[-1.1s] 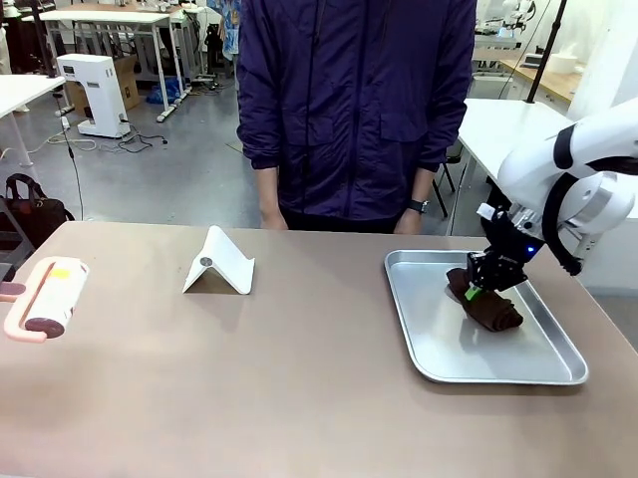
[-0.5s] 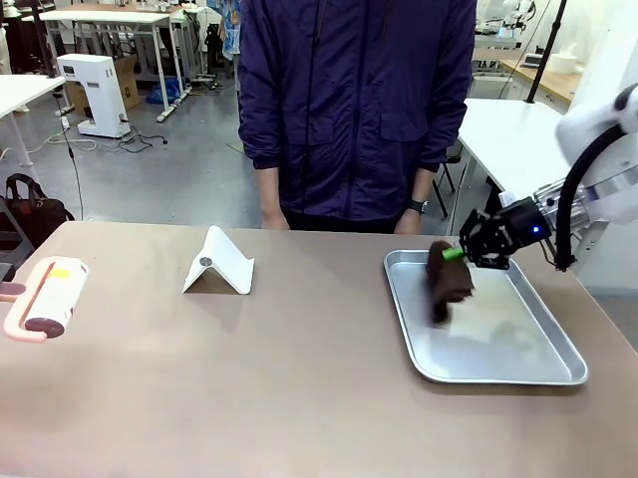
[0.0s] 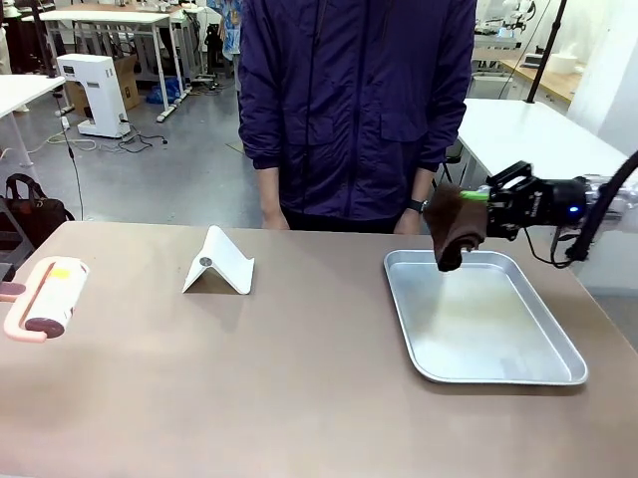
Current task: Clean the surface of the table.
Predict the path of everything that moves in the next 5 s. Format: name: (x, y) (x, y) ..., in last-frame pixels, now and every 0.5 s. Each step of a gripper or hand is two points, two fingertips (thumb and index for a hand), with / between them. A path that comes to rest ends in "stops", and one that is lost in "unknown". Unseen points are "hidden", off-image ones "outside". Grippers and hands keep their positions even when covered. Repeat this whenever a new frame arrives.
brown cloth: (455, 223) (509, 221) (513, 240) (517, 258) (517, 258) (510, 258) (385, 228) (332, 252) (340, 310) (354, 315) (353, 316)
pink lint roller with black handle: (30, 297) (30, 297) (30, 297) (30, 297) (30, 297) (38, 294) (112, 219) (183, 191) (226, 235) (237, 245) (236, 245)
hand on the right: (396, 248)/(402, 263) (395, 248)/(401, 263) (394, 247)/(400, 262) (394, 246)/(400, 261) (393, 245)/(399, 260) (391, 247)/(397, 262) (388, 247)/(394, 262) (385, 247)/(391, 262) stops
robot's left gripper: outside outside outside outside outside outside (73, 210)/(70, 222) (164, 171)/(155, 180) (216, 210)/(206, 215) (228, 221)/(218, 225) (228, 222)/(218, 226)
robot's right gripper: (464, 201)/(465, 196) (521, 200)/(523, 193) (521, 239)/(522, 233) (523, 234)/(524, 228) (523, 234)/(525, 228) (515, 234)/(516, 228) (393, 207)/(393, 201) (329, 235)/(327, 230) (343, 291)/(340, 287) (362, 296)/(359, 293) (361, 299)/(357, 295)

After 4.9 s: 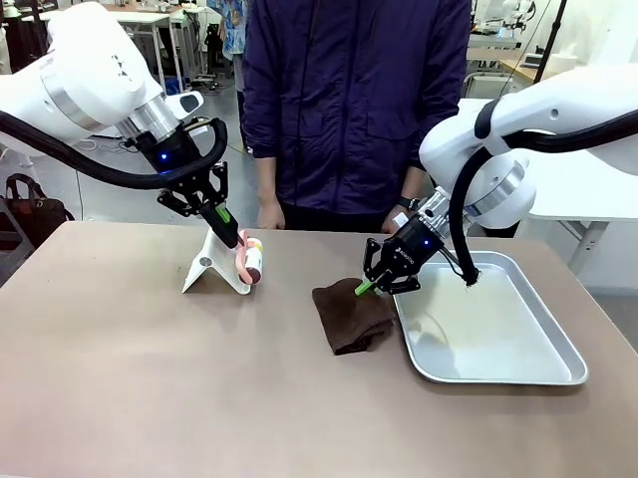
robot's left gripper: (228, 222)/(218, 226) (227, 224)/(217, 228) (226, 230)/(216, 233) (228, 230)/(218, 234) (227, 230)/(218, 234) (236, 224)/(197, 238) (229, 230)/(196, 241) (226, 218)/(185, 233) (218, 199)/(179, 221) (190, 178)/(160, 210) (137, 188)/(130, 229)
robot's right gripper: (361, 298)/(357, 295) (361, 298)/(357, 295) (359, 296)/(355, 293) (359, 299)/(355, 296) (359, 299)/(355, 296) (368, 307)/(349, 289) (376, 313)/(346, 285) (375, 312)/(343, 282) (381, 289)/(353, 254) (415, 266)/(396, 221) (464, 283)/(463, 228)

